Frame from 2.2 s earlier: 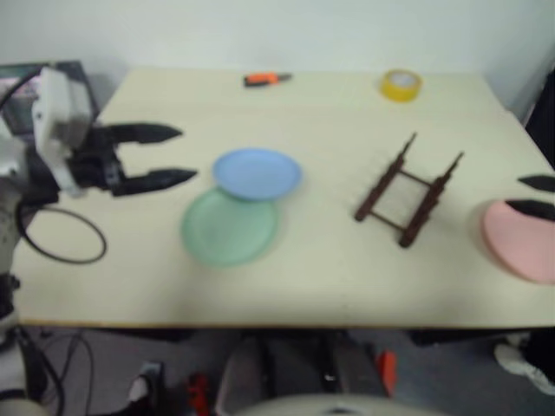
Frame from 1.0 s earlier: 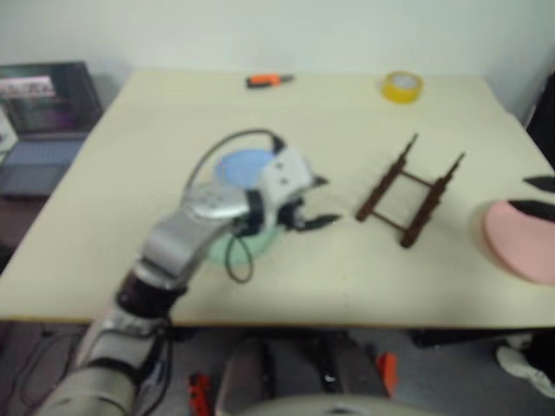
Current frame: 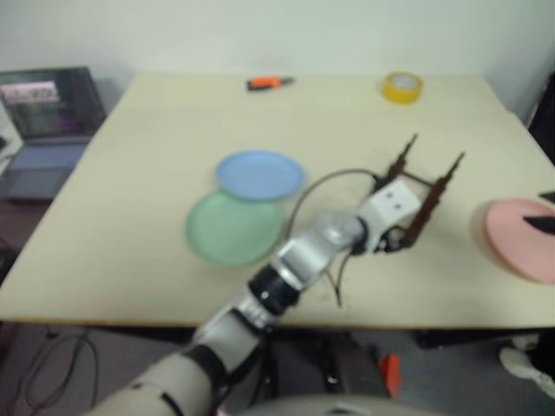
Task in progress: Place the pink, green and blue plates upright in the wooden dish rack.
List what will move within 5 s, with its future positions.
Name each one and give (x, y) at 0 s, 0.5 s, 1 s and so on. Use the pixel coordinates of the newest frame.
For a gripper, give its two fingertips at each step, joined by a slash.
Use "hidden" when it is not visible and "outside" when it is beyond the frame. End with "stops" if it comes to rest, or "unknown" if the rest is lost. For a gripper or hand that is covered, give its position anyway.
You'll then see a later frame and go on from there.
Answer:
dark wooden dish rack: (408, 194) (408, 194) (408, 194) (408, 194) (408, 194) (408, 193) (405, 191) (401, 190) (404, 200) (414, 214) (405, 211)
left gripper: (404, 208)/(415, 240) (389, 213)/(400, 245) (382, 215)/(393, 246) (386, 211)/(397, 243) (373, 205)/(384, 236) (355, 206)/(363, 226) (355, 205)/(359, 212) (347, 197)/(351, 203) (347, 194)/(349, 199) (357, 196)/(358, 201) (349, 194)/(349, 199)
right gripper: (538, 195)/(522, 218) (539, 201)/(523, 224) (539, 204)/(523, 228) (536, 198)/(518, 221) (530, 189)/(513, 211) (534, 188)/(516, 210) (537, 191)/(518, 214) (531, 190)/(511, 212) (525, 189)/(505, 210) (519, 189)/(498, 209) (515, 188)/(494, 207)

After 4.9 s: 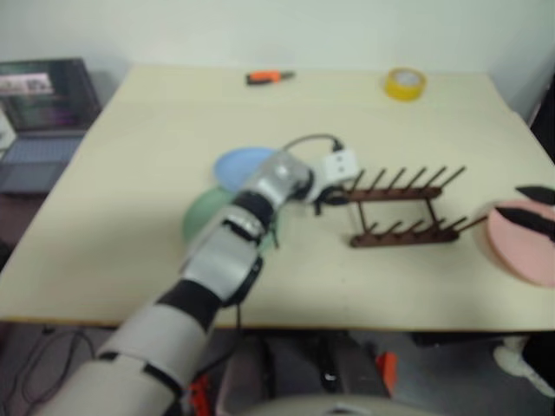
dark wooden dish rack: (405, 211) (403, 209) (401, 207) (400, 205) (400, 205) (398, 203) (392, 193) (394, 181) (393, 172) stops
left gripper: (349, 194)/(349, 199) (345, 189)/(347, 199) (341, 183)/(344, 199) (343, 191)/(347, 213) (359, 229)/(364, 255) (361, 222)/(368, 250) (356, 207)/(367, 231) (351, 190)/(365, 212) (351, 182)/(366, 202) (350, 179)/(365, 198) (353, 179)/(367, 198)
right gripper: (515, 188)/(494, 207) (508, 193)/(491, 211) (500, 199)/(486, 216) (489, 212)/(480, 224) (465, 239)/(460, 239) (436, 241)/(432, 243) (422, 220)/(419, 222) (417, 210)/(414, 212) (414, 201)/(411, 203) (414, 197)/(410, 198) (415, 196)/(412, 197)

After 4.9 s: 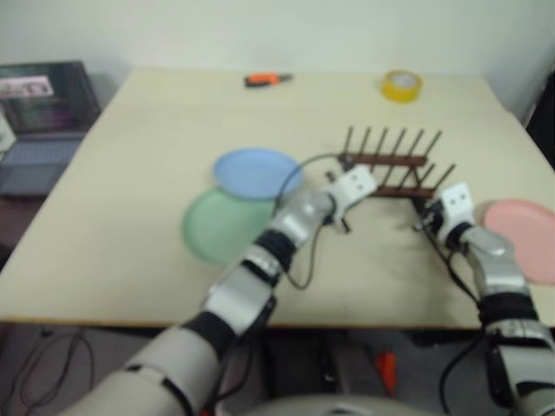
pink plate: (532, 240) (532, 240) (532, 240) (532, 240) (532, 240) (530, 236) (530, 222) (553, 108) (521, 57) (492, 60) (481, 81)
left gripper: (352, 179)/(367, 198) (355, 177)/(370, 199) (359, 177)/(374, 203) (360, 175)/(378, 207) (362, 174)/(381, 210) (361, 174)/(379, 211) (358, 172)/(375, 209) (350, 169)/(367, 205) (345, 170)/(362, 206) (342, 170)/(359, 206) (344, 173)/(359, 209)
right gripper: (415, 196)/(411, 198) (417, 199)/(412, 200) (420, 216)/(411, 218) (467, 221)/(447, 233) (513, 225)/(484, 248) (515, 235)/(493, 251) (509, 235)/(503, 238) (545, 125)/(541, 124) (536, 54)/(532, 52) (518, 50)/(512, 49) (507, 69)/(502, 68)

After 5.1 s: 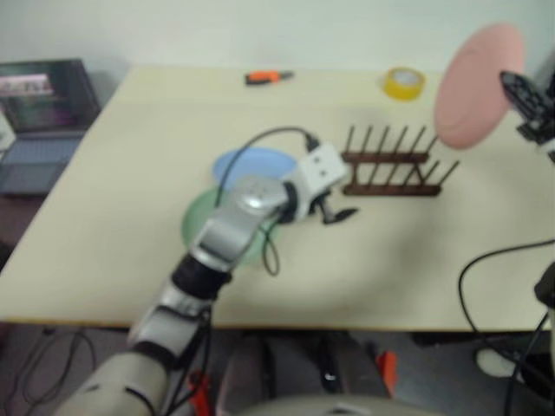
pink plate: (480, 86) (474, 101) (464, 121) (455, 138) stops
left gripper: (344, 173)/(359, 210) (345, 174)/(359, 211) (345, 176)/(358, 212) (344, 177)/(357, 213) (341, 176)/(355, 212) (287, 154)/(308, 186) (232, 133)/(261, 160) (187, 138)/(219, 163) (172, 176)/(202, 200) (178, 208)/(203, 226) (178, 217)/(196, 227)
right gripper: (506, 74)/(500, 73) (503, 81)/(497, 80) (496, 91)/(490, 89) (490, 100)/(484, 98) (493, 104)/(484, 102) (468, 94)/(458, 103) (443, 85)/(431, 103) (406, 96)/(395, 120) (364, 131)/(355, 156) (336, 164)/(324, 194) (331, 169)/(319, 201)

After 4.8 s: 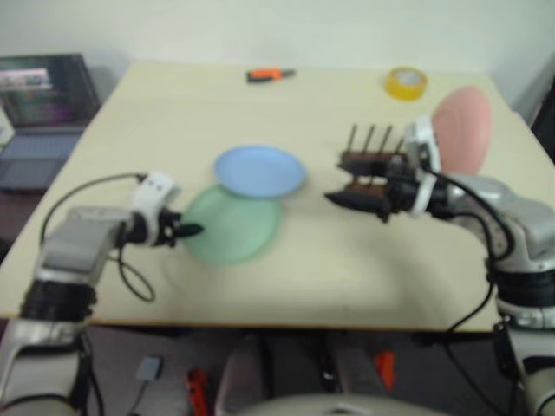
green plate: (232, 225) (213, 237) (194, 248) (191, 205) (217, 171) (242, 137) (249, 126) (248, 124) (247, 122) (260, 108) (298, 35)
left gripper: (184, 216)/(205, 229) (169, 218)/(184, 225) (154, 220)/(163, 222) (149, 172)/(153, 171) (173, 141)/(178, 139) (197, 109)/(202, 108) (200, 97)/(210, 100) (190, 94)/(212, 106) (179, 91)/(213, 113) (140, 56)/(177, 94) (168, 97)/(194, 136)
right gripper: (336, 165)/(324, 195) (322, 176)/(312, 210) (307, 187)/(300, 224) (287, 191)/(283, 227) (274, 196)/(270, 203) (262, 202)/(257, 179) (256, 198)/(252, 173) (255, 189)/(252, 174) (255, 179)/(251, 174) (262, 165)/(259, 160) (287, 81)/(290, 77)

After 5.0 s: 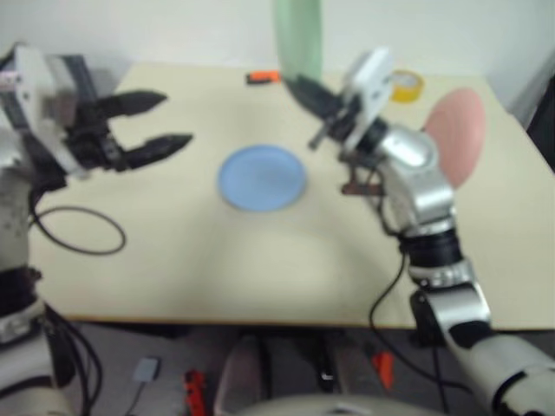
green plate: (298, 35) (404, 26) (408, 62) (414, 76) (420, 89) (420, 94) (415, 101) (412, 111) (410, 122) (410, 131) (406, 137)
left gripper: (168, 97)/(194, 136) (193, 111)/(216, 148) (195, 127)/(217, 160) (199, 131)/(220, 164) (201, 133)/(222, 166) (202, 134)/(223, 166) (202, 134)/(223, 166) (204, 136)/(225, 168) (205, 137)/(225, 169) stops
right gripper: (287, 81)/(290, 77) (418, 17)/(416, 14) (420, 67)/(417, 65) (425, 81)/(422, 79) (430, 93)/(428, 91) (430, 98)/(428, 96) (427, 102)/(425, 101) (426, 110)/(423, 110) (430, 105)/(422, 109) (436, 96)/(420, 105) (438, 94)/(413, 111)

